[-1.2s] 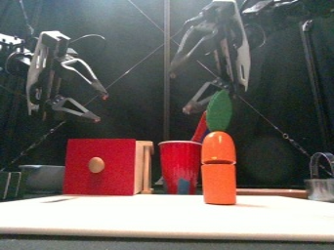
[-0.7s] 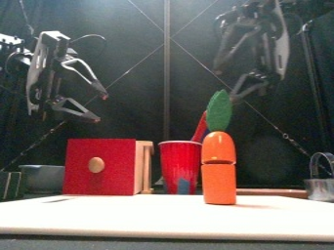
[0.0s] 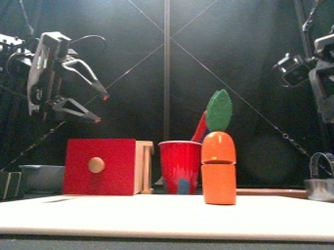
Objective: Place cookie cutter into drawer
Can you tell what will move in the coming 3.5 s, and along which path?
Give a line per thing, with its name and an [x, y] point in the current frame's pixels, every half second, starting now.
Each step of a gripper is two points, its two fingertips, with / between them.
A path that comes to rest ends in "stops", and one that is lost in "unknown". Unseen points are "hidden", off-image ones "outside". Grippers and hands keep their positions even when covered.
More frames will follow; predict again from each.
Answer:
metal cookie cutter with handle: [321, 182] [321, 182] [262, 148] [204, 115] [149, 94] [117, 116] hidden hidden
left gripper: [106, 98]/[99, 121] [106, 98]/[99, 121] [105, 94]/[98, 116] [103, 90]/[97, 112] [101, 88]/[95, 108] [98, 90]/[91, 109] stops
right gripper: [331, 139]/[332, 137] [315, 178]/[332, 176] [260, 142]/[274, 141] [205, 105]/[214, 107] [152, 82]/[157, 86] [119, 107]/[124, 111] [117, 123]/[123, 127] [116, 136]/[122, 139]

